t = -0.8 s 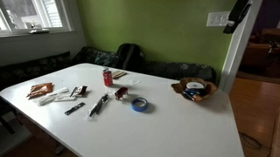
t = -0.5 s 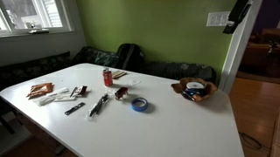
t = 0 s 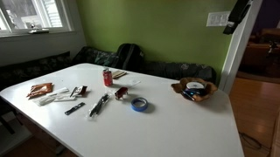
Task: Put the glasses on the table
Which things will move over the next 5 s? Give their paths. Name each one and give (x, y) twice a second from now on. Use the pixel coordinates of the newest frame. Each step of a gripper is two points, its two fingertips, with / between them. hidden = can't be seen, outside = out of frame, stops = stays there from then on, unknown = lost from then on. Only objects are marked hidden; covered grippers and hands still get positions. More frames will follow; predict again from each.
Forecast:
gripper: (228, 34)/(225, 35) (225, 47)/(225, 48) (224, 47)/(225, 48) (225, 60)/(235, 61) (224, 65)/(237, 65) (217, 67)/(232, 67) (212, 70)/(228, 70) (207, 71)/(220, 72) (205, 80)/(215, 83) (201, 89)/(209, 92) (198, 88)/(204, 92)

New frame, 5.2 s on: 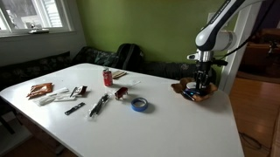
blue-lensed sunglasses: (196, 92) (196, 92) (198, 89) (198, 88) (197, 88) (197, 87) (165, 77) (146, 75) (145, 76) (146, 81) (145, 88)
gripper: (198, 89)/(203, 92) (197, 90)/(200, 91) (201, 91)/(202, 91) (213, 78)/(215, 78) (212, 83)/(215, 84) (205, 86)/(207, 86) (164, 73)/(165, 74) (151, 76)/(152, 76) (151, 77)/(152, 78) (150, 82)/(151, 82) (150, 89)/(150, 90)

